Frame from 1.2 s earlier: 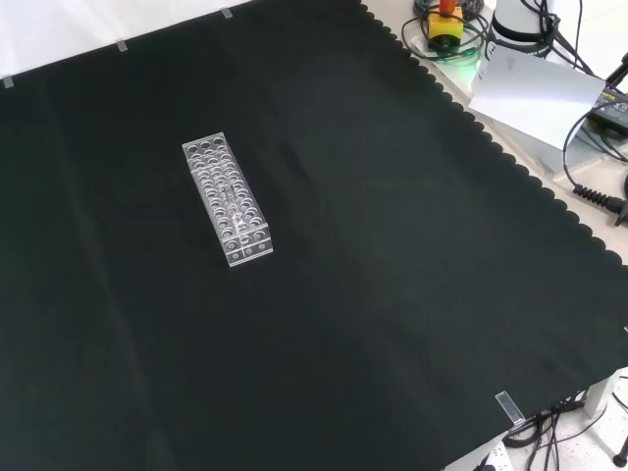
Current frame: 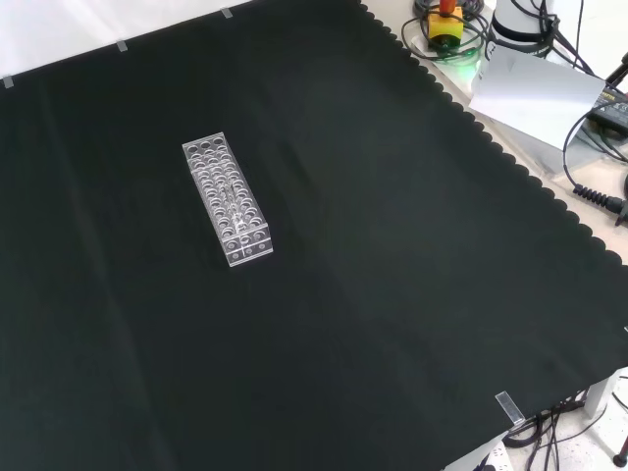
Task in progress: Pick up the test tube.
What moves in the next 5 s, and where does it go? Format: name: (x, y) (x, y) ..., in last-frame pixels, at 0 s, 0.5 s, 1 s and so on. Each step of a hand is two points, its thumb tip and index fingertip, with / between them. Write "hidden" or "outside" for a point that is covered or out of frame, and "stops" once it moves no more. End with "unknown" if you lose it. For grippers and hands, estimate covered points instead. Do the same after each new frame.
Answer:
white and black robot hand: outside outside (281, 60)/(197, 46) (273, 106)/(194, 97) (264, 145)/(192, 141) (259, 172)/(190, 173) (255, 193)/(193, 196) (250, 201)/(204, 205) (249, 200)/(217, 202) (248, 199)/(221, 200) (249, 201)/(224, 203)

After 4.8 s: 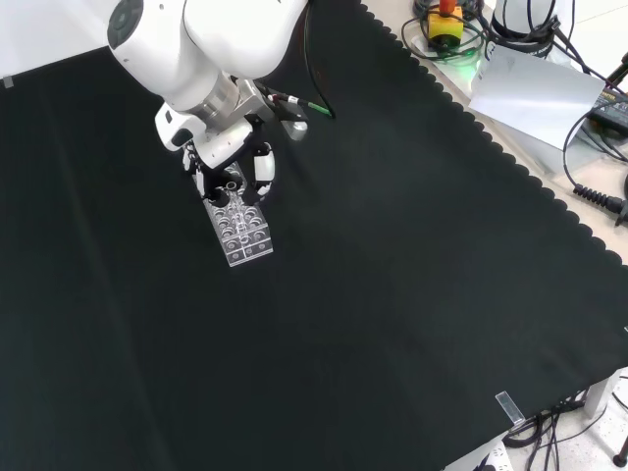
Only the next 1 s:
robot's hand: (239, 200) (250, 190) (251, 193)

